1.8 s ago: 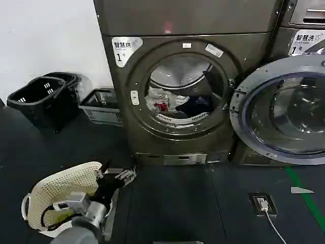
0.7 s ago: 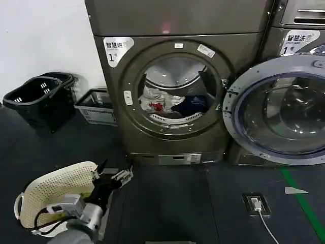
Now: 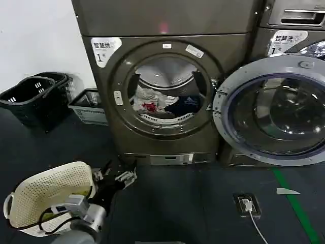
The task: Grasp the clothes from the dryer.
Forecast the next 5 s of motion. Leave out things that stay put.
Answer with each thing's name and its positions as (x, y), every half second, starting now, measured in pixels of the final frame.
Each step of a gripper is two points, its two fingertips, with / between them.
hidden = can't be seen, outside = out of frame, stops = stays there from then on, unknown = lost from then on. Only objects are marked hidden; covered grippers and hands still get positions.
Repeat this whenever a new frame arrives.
white garment with red print: (153, 100) (146, 100) (140, 100) (133, 101) (132, 101) (132, 101) (131, 104) (130, 108) (129, 112) (128, 119) (125, 126)
robot's left gripper: (114, 159)/(133, 159) (118, 159)/(136, 159) (117, 159)/(136, 160) (117, 159)/(137, 159) (115, 154)/(135, 156) (112, 153)/(132, 154) (109, 153)/(129, 153) (109, 153)/(130, 154) (108, 151)/(129, 152) (105, 151)/(126, 151) (104, 151)/(125, 151)

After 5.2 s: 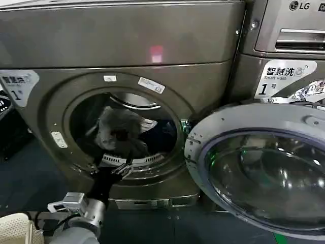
white garment with red print: (124, 129) (121, 135) (119, 142) (118, 148) stops
robot's left gripper: (106, 151)/(126, 151) (105, 150)/(126, 151) (108, 136)/(127, 136) (118, 118)/(135, 118) (128, 107)/(142, 108) (143, 106)/(154, 113) (146, 121)/(151, 133) (135, 132)/(135, 145) (129, 140)/(128, 153) (127, 148)/(127, 149) (127, 149)/(127, 149)

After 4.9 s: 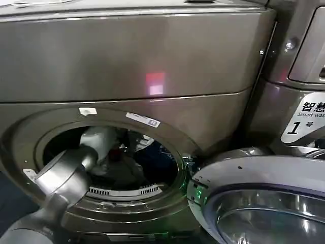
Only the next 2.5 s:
white garment with red print: (117, 147) (118, 145) (126, 145) (127, 145) (129, 144) (131, 144)
robot's left gripper: (127, 149)/(127, 149) (130, 148)/(130, 148) (143, 130)/(143, 130) (147, 108)/(147, 108) (130, 107)/(130, 107) (122, 111)/(122, 111)

